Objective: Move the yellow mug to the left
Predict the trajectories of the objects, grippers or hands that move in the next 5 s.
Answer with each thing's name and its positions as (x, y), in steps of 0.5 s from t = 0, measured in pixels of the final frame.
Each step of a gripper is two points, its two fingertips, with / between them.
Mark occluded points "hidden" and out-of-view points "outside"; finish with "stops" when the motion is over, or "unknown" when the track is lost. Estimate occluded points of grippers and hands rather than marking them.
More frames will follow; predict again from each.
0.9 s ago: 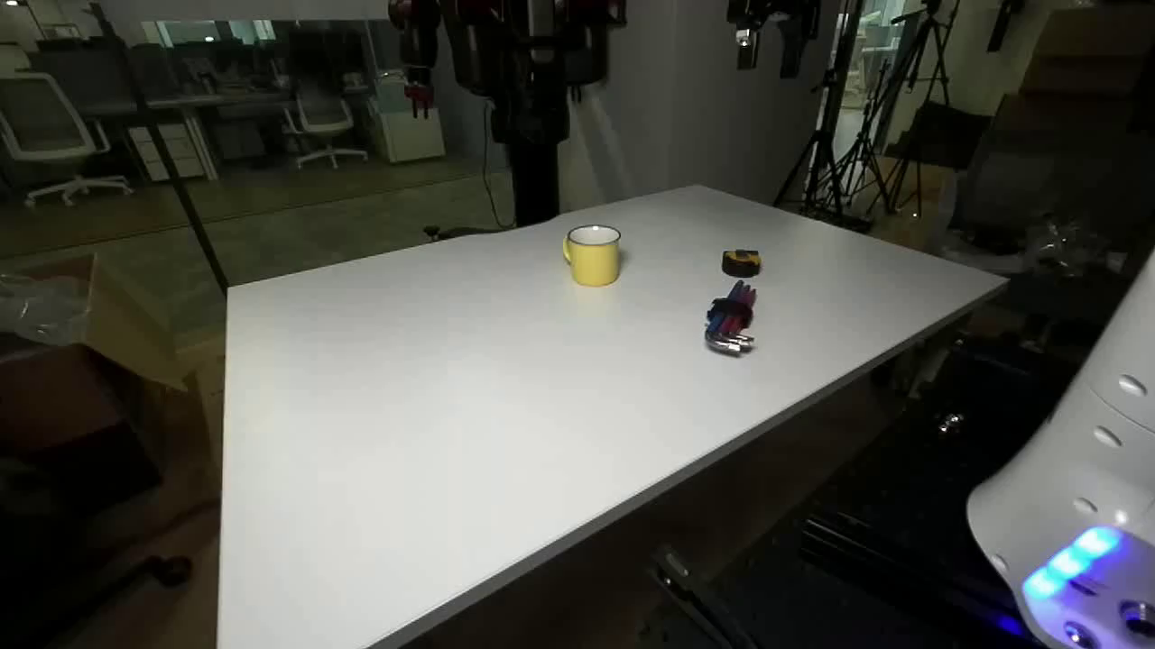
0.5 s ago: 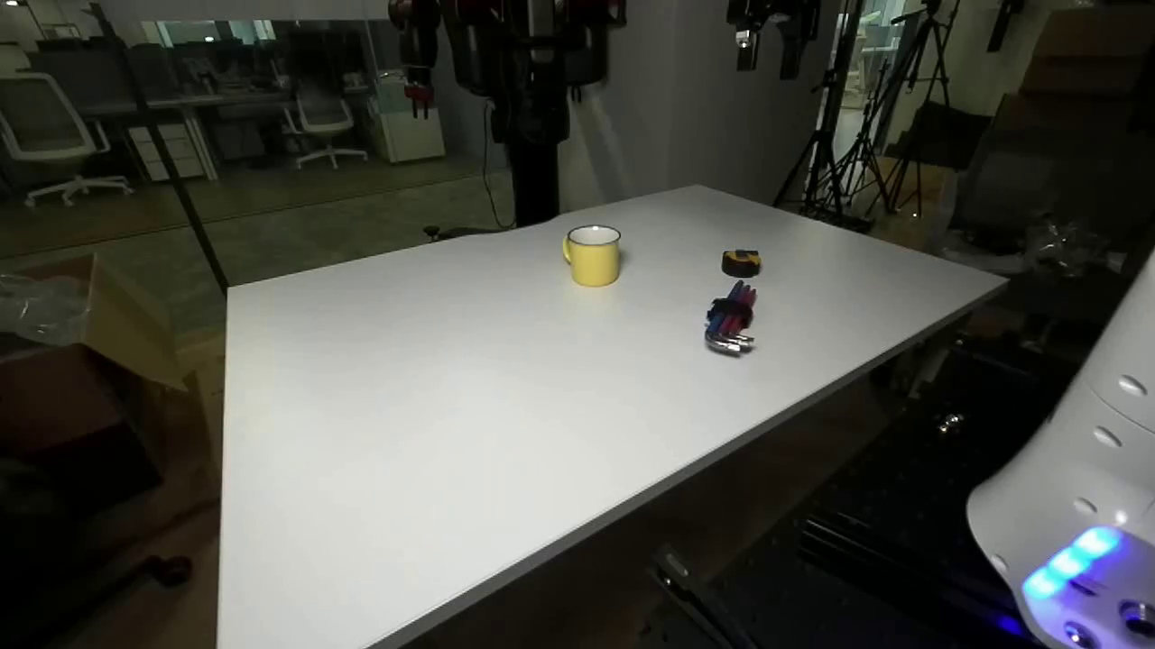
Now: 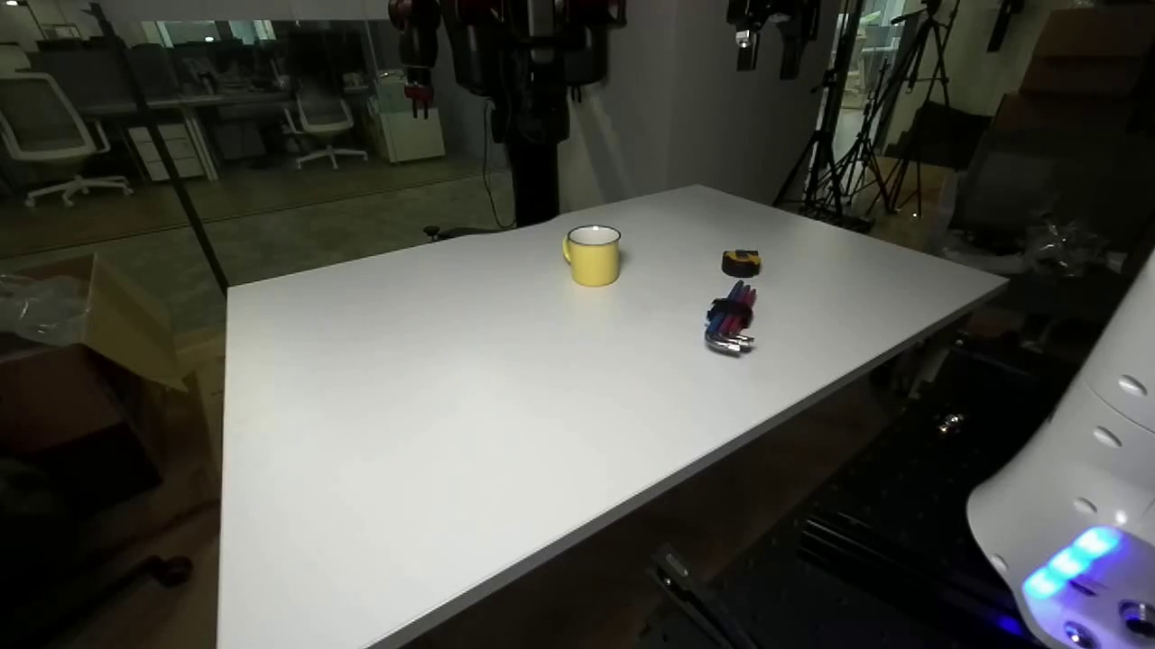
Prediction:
gripper: (787, 77)/(748, 70) (772, 73)/(732, 70) (731, 83)/(690, 92) (718, 96)/(676, 102) (678, 153)/(636, 158) (668, 168)/(627, 175) (630, 194)/(591, 204) (624, 209)/(586, 221) (622, 213)/(585, 225) (605, 222)/(573, 236) (604, 233)/(579, 248)

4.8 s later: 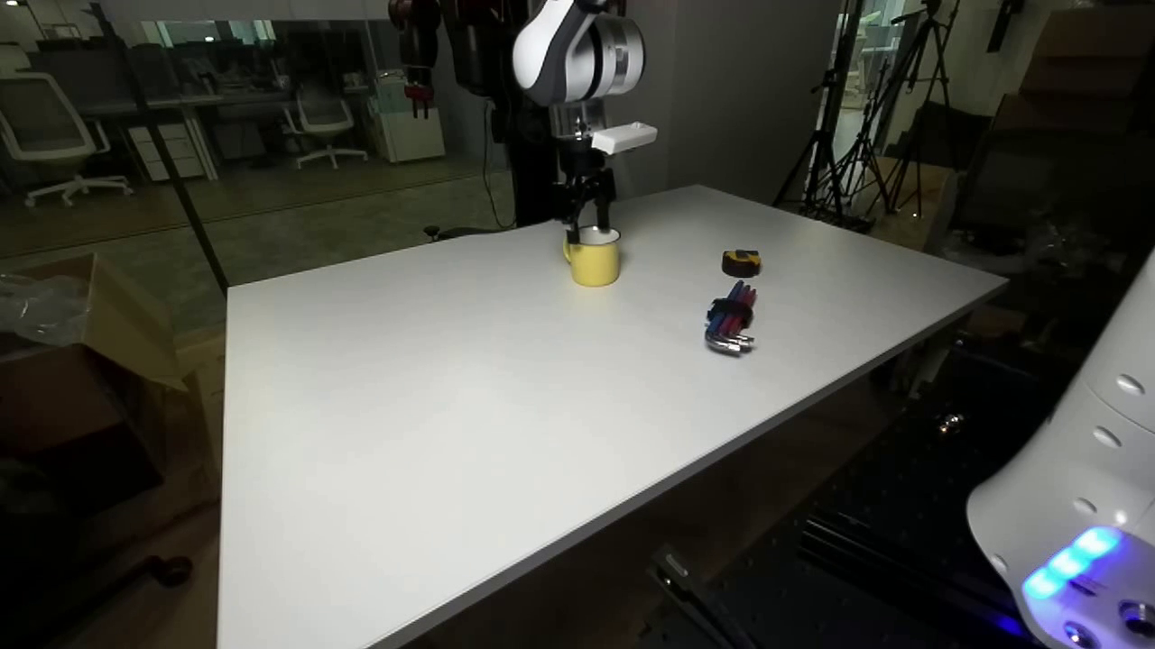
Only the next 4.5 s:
yellow mug: (592, 256) (592, 256) (593, 255) (596, 252) (594, 251) (573, 255) (542, 261) (513, 267) (499, 271) (498, 272)
gripper: (603, 228)/(576, 242) (603, 240)/(581, 255) (595, 249)/(585, 256) (591, 249)/(588, 251) (591, 249)/(588, 251) (571, 253)/(568, 255) (528, 264)/(526, 266) (496, 271)/(493, 274) (489, 266)/(478, 273) (494, 252)/(467, 267)

